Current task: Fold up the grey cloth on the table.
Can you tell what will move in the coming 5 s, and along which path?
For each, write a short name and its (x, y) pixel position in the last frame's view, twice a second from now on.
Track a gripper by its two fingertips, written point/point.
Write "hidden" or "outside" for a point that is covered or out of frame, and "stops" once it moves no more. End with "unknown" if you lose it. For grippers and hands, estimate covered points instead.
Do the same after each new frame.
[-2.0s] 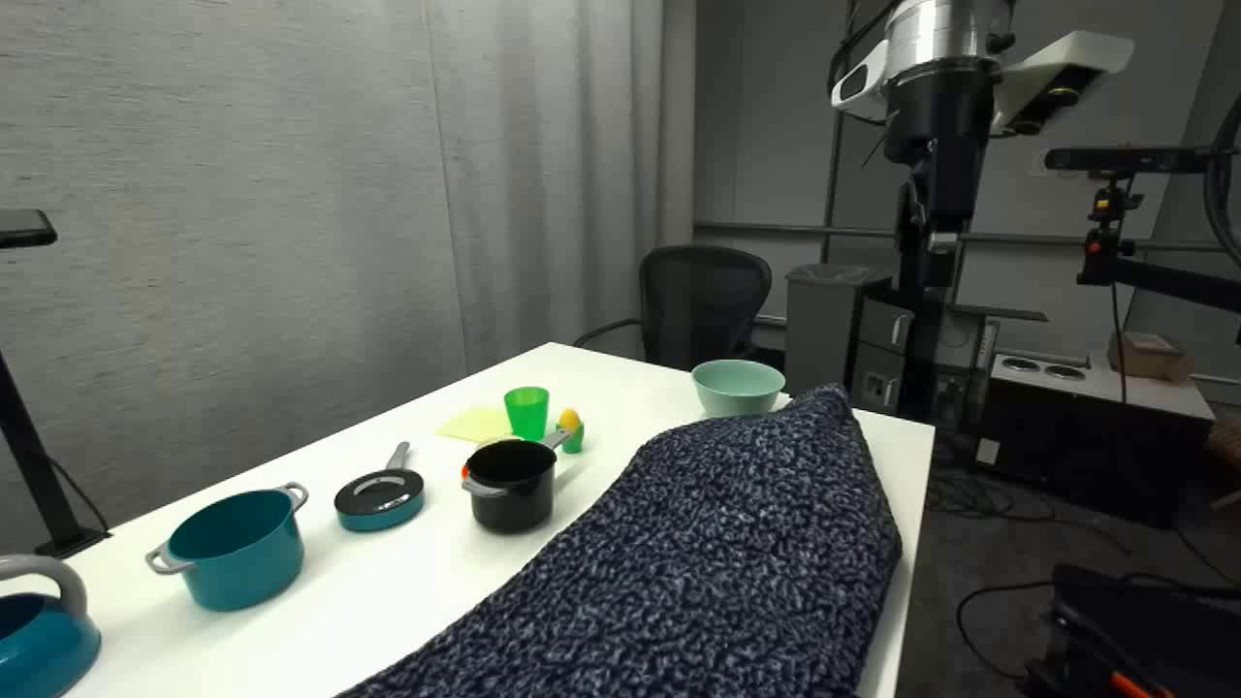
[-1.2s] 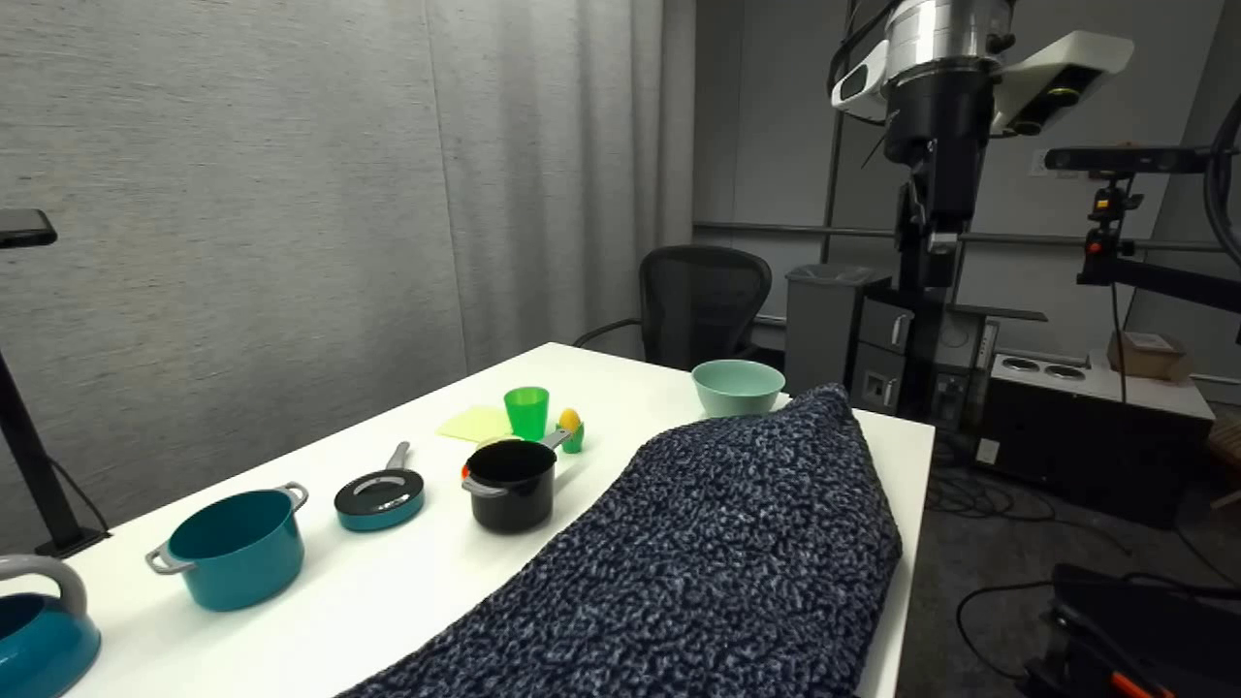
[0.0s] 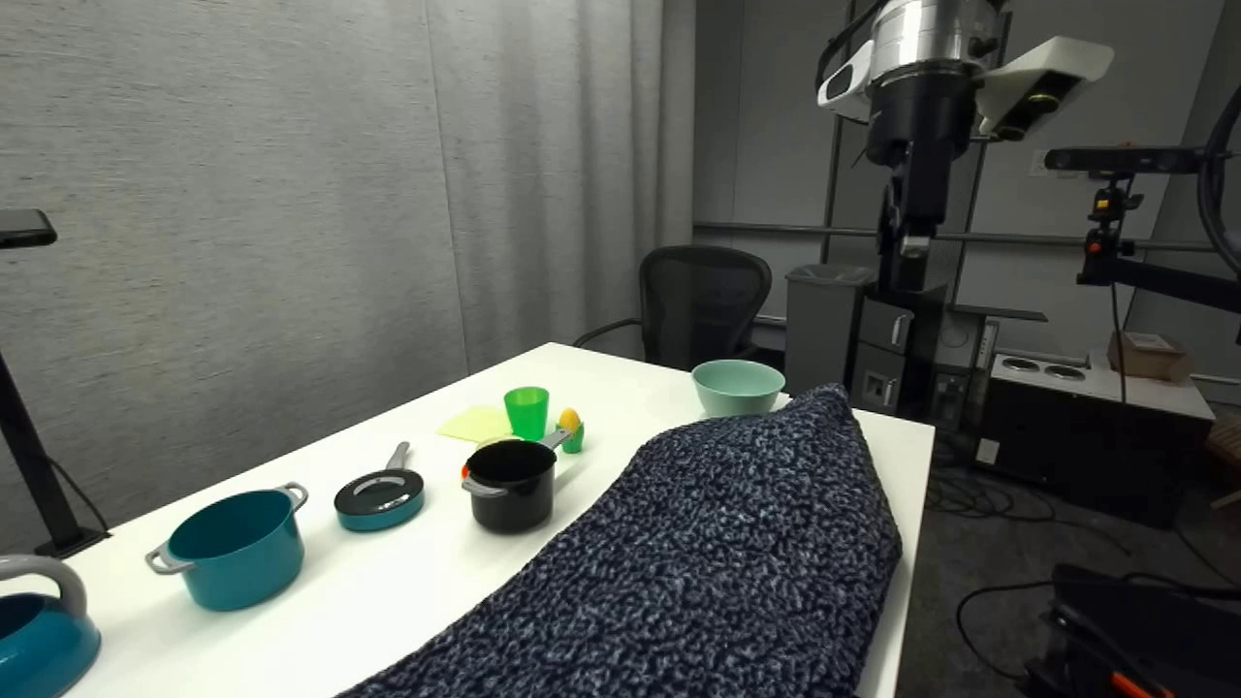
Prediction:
gripper: (892, 294)/(909, 289) (788, 376)/(799, 390) (672, 473)/(673, 519) (657, 477)/(656, 524) (644, 483)/(640, 532) (557, 530)/(531, 593) (468, 605)/outside (418, 670)/outside (458, 639)/outside outside outside

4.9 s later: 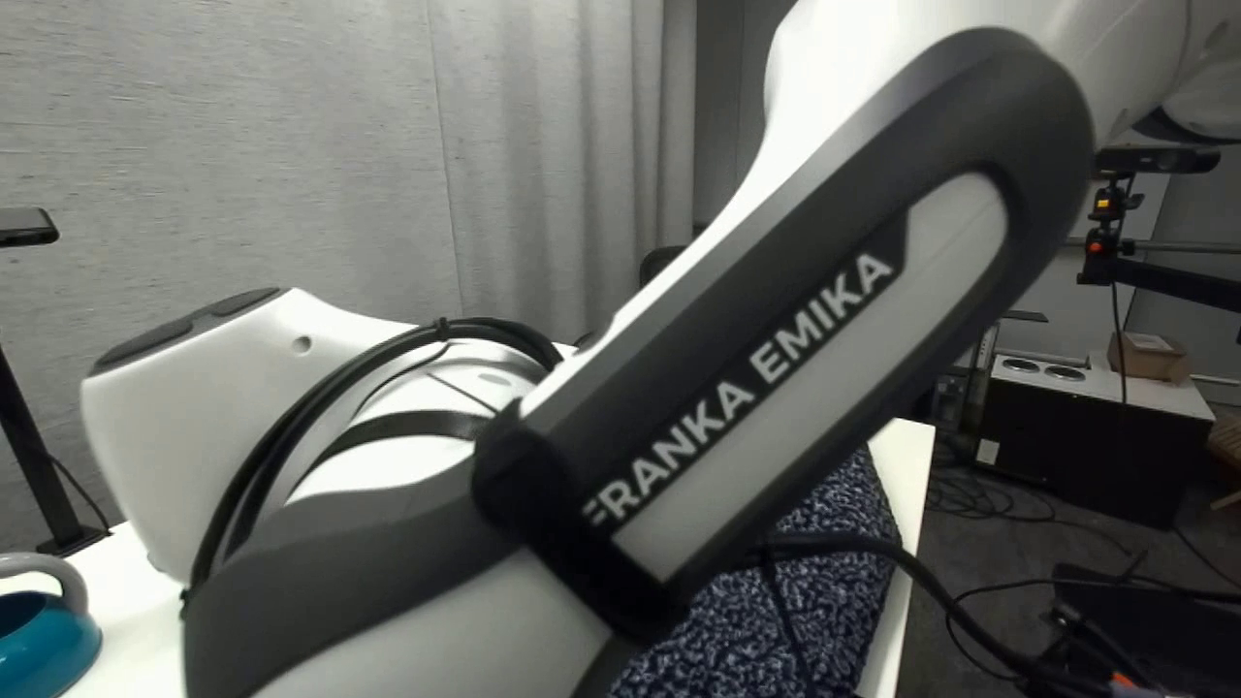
dark grey knitted cloth: (694, 588) (694, 588) (694, 588) (694, 587) (694, 582) (700, 569) (705, 557) (711, 546) (725, 555) (733, 564) (733, 564)
gripper: outside outside outside outside (536, 643)/(532, 652) (647, 502)/(643, 507) (718, 434)/(715, 437) (781, 389)/(778, 392) (844, 394)/(835, 403) (808, 408)/(801, 447) (696, 466)/(699, 529)

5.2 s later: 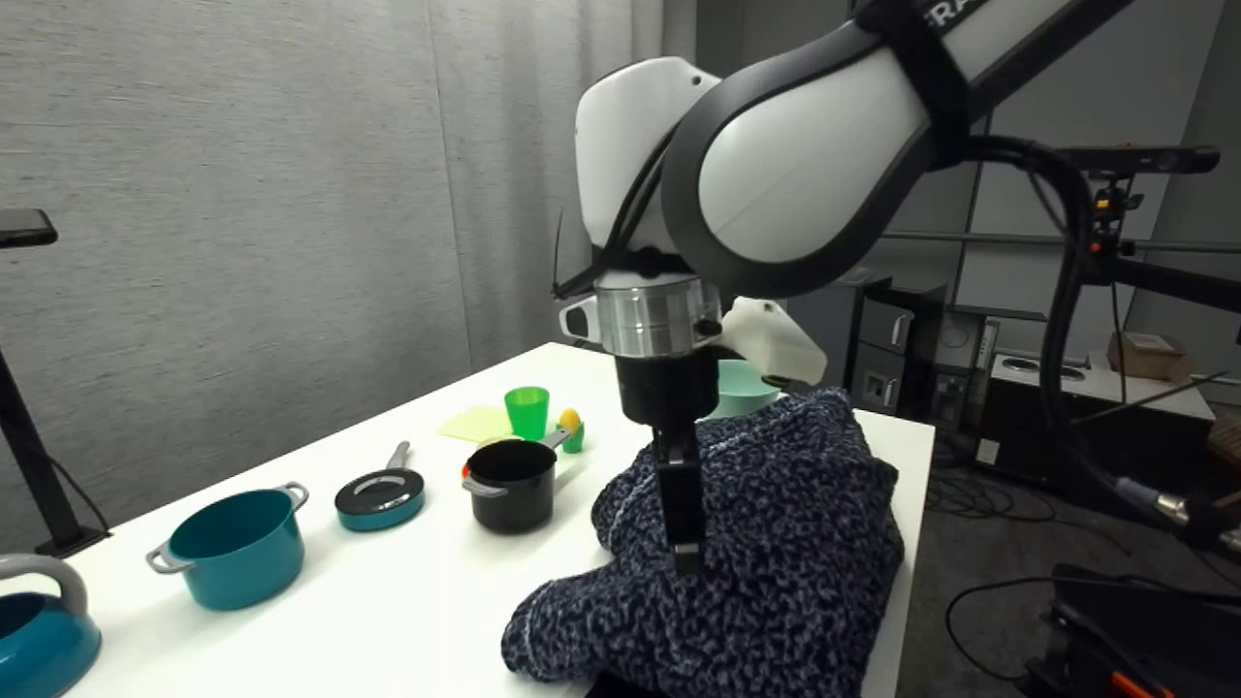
dark grey knitted cloth: (733, 564) (733, 564) (733, 564) (734, 564) (736, 563) (743, 552) (761, 529) (783, 509) (801, 500) (806, 525) (809, 537)
gripper: (685, 499)/(694, 565) (681, 521)/(698, 588) (688, 489)/(691, 553) (710, 509)/(695, 574) (716, 528)/(707, 558) (739, 483)/(738, 485) (802, 418)/(800, 419) (853, 384)/(851, 384) (856, 378)/(849, 379) (766, 406)/(727, 425) (679, 437)/(639, 482)

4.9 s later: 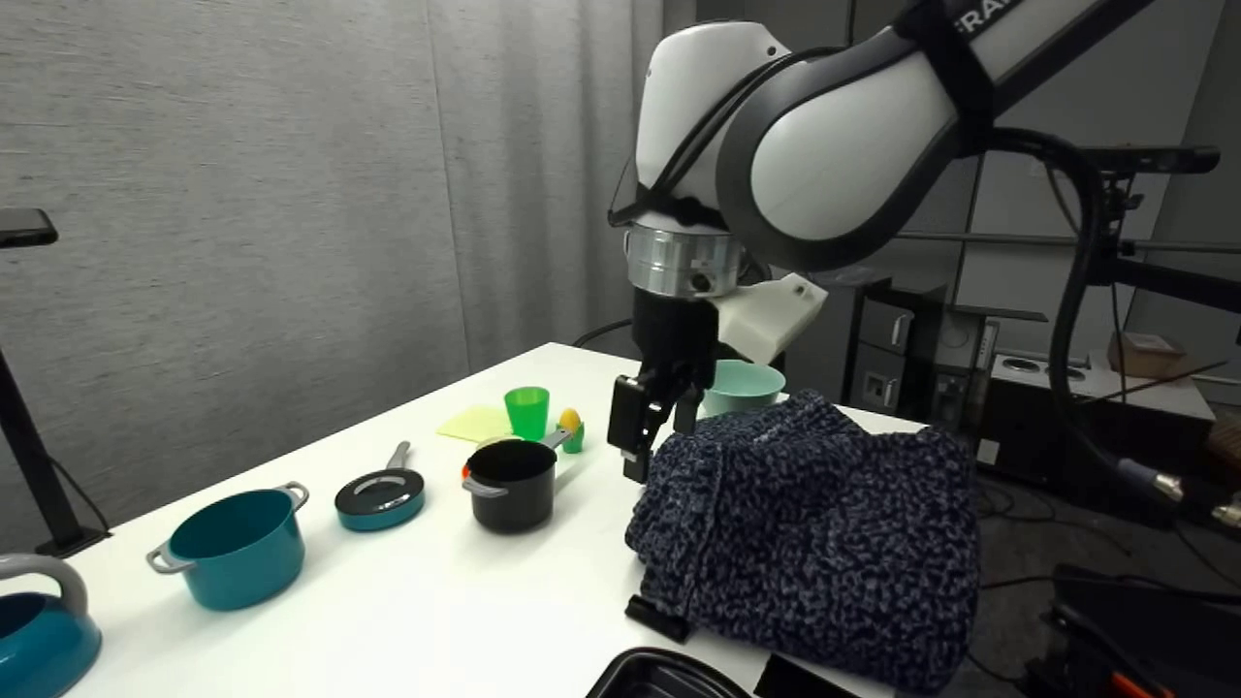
dark grey knitted cloth: (809, 537) (809, 537) (809, 537) (809, 538) (809, 539) (798, 508) (790, 474) (792, 482) (792, 493) (790, 503) (789, 508)
gripper: (683, 433)/(639, 476) (710, 451)/(701, 502) (737, 415)/(742, 472) (724, 458)/(714, 522) (735, 471)/(725, 499) (735, 408)/(732, 411) (740, 365)/(737, 368) (764, 374)/(761, 376) (780, 394)/(751, 408) (748, 356)/(702, 385) unknown

